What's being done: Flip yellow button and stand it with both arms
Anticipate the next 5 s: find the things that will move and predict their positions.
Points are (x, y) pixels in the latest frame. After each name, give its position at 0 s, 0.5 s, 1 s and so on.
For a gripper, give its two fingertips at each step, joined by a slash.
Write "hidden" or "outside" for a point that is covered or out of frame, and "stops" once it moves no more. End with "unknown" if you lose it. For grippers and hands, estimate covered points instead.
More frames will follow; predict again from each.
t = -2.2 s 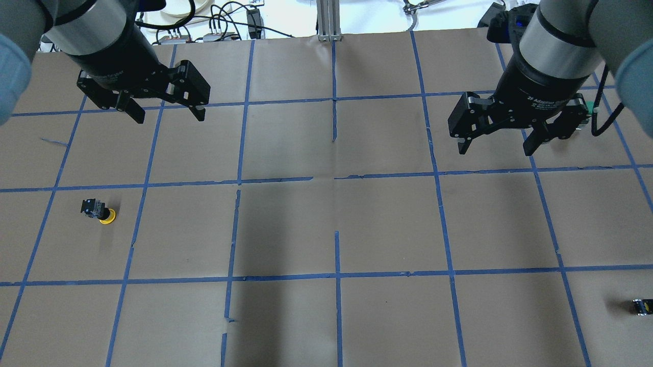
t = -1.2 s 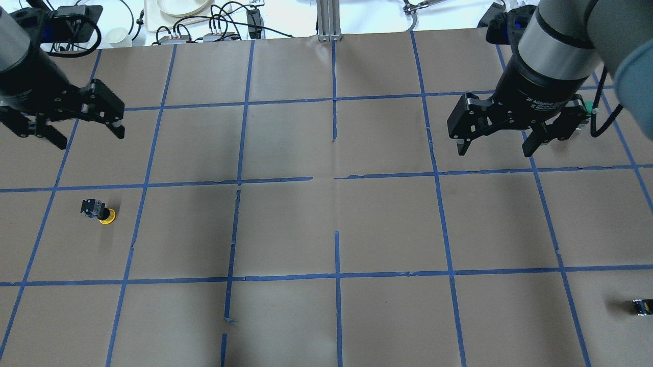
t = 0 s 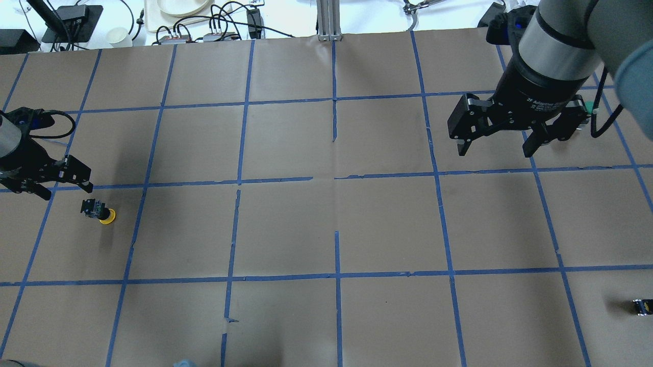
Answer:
yellow push button: (99, 212) (99, 212) (99, 212) (99, 212) (99, 211) (100, 207) (126, 198) (230, 170) (285, 157) (322, 150) (355, 140)
robot's left gripper: (49, 195)/(88, 188) (64, 204)/(100, 199) (74, 202)/(105, 198) (81, 205)/(107, 202) (83, 208)/(107, 206) (87, 205)/(99, 204) (126, 190)/(137, 188) (217, 169)/(226, 167) (279, 155)/(287, 152) (320, 148)/(329, 145) (340, 144)/(350, 139)
robot's right gripper: (461, 152)/(520, 154) (461, 152)/(521, 154) (462, 152)/(521, 154) (459, 151)/(517, 153) (459, 147)/(517, 150) (470, 138)/(529, 146) (470, 134)/(528, 156) (448, 125)/(497, 161) (436, 106)/(471, 153) (423, 108)/(449, 157) (392, 97)/(414, 144)

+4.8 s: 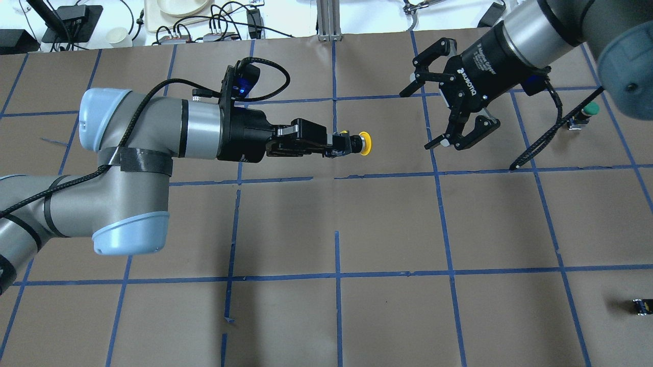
yellow push button: (351, 144) (360, 135) (364, 132) (369, 129) (374, 128) stops
robot's left gripper: (335, 147)/(345, 144) (344, 140)/(353, 133) (349, 139)/(359, 133) (356, 132)/(367, 126) (362, 136)/(373, 130) (363, 135)/(375, 128) (364, 133)/(375, 126) stops
robot's right gripper: (404, 99)/(427, 147) (387, 101)/(409, 148) (377, 105)/(396, 152) (369, 106)/(388, 153) (362, 114)/(379, 155) (371, 115)/(388, 155) (373, 117)/(391, 158) (373, 116)/(390, 157) (374, 118)/(389, 154) (375, 123)/(386, 151) (375, 127)/(383, 148)

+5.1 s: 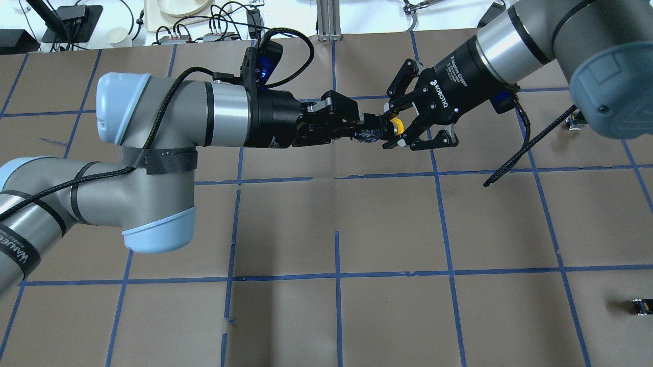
yellow push button: (380, 128) (380, 128) (377, 136) (376, 137) (407, 132) (484, 140) (580, 130) (639, 123) (643, 120) (639, 120) (635, 120)
robot's left gripper: (364, 130)/(375, 122) (363, 130)/(375, 122) (362, 131)/(375, 121) (348, 137)/(378, 111) (340, 119)/(372, 89) (317, 98)/(358, 63) (249, 116)/(300, 92) (184, 125)/(240, 122) (141, 96)/(197, 95) (138, 88)/(193, 88) (137, 86)/(192, 86)
robot's right gripper: (375, 127)/(383, 148) (375, 127)/(384, 147) (375, 128)/(383, 147) (376, 128)/(383, 146) (397, 122)/(405, 140) (478, 130)/(492, 141) (564, 118)/(583, 125) (621, 110)/(641, 113) (629, 109)/(648, 110) (622, 113)/(639, 112) (623, 113)/(640, 112)

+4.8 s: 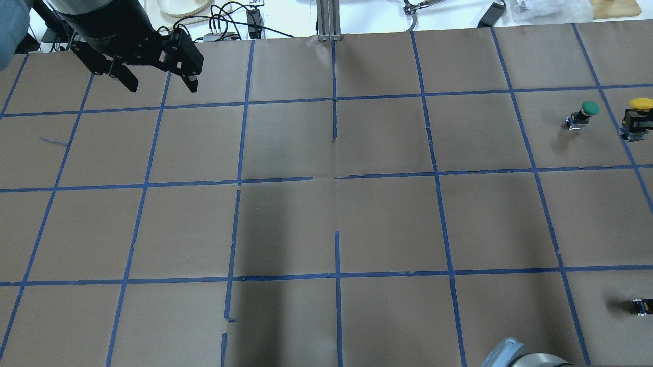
yellow push button: (637, 119) (633, 122) (632, 136) (631, 152) (627, 161) (613, 166) (608, 166) (605, 166) (603, 168) stops
robot's right gripper: (623, 113)/(640, 112) (620, 118)/(637, 117) (617, 137)/(633, 137) (612, 148)/(627, 149) (616, 156)/(632, 158) (603, 158)/(618, 159) (597, 158)/(612, 159) (594, 160)/(609, 160) (594, 161)/(609, 162) stops

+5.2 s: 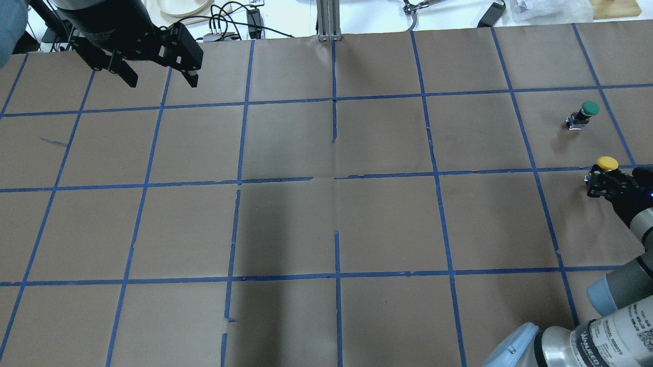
robot's right gripper: (590, 167)/(604, 167) (589, 169)/(604, 170) (586, 172)/(615, 175) (587, 178)/(625, 182) (590, 182)/(632, 189) (582, 178)/(624, 185) (588, 172)/(632, 178) (599, 165)/(644, 172) (616, 157)/outside (624, 134)/outside (592, 115)/(647, 119)

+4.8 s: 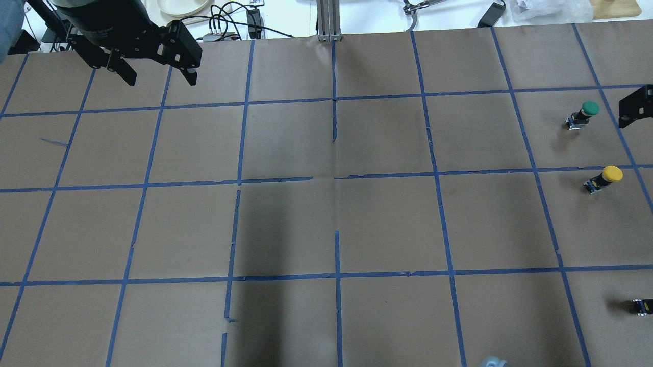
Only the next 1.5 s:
robot's right gripper: (612, 121)/outside (559, 108)/(616, 111) (493, 123)/(550, 124) (486, 139)/(545, 142)

